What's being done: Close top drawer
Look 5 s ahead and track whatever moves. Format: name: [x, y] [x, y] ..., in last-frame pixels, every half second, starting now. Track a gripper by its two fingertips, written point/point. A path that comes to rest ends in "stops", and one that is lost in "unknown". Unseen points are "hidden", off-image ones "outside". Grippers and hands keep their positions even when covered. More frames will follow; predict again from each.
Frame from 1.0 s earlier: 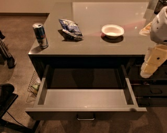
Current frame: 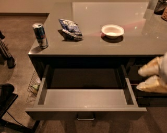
grey drawer with metal handle: [86, 92] [86, 92] [86, 92] [86, 92] [86, 92] [85, 88] [86, 81] [85, 77] [85, 74] [85, 71] [85, 69]
white robot gripper with tan fingers: [139, 72]/[137, 88] [138, 102]/[137, 109] [135, 120]/[135, 123] [131, 120]/[130, 123] [117, 121]/[116, 123] [113, 116]/[112, 118] [109, 108]/[108, 110] [104, 101]/[104, 103] [103, 93]/[102, 95] [101, 88]/[101, 90] [100, 85]/[100, 87]

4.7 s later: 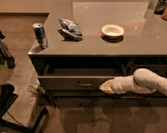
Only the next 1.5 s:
grey drawer with metal handle: [85, 70] [85, 68] [85, 66] [85, 64]
white robot gripper with tan fingers: [100, 87]/[100, 88] [100, 84]/[100, 86] [99, 82]/[99, 84] [99, 80]/[99, 82]

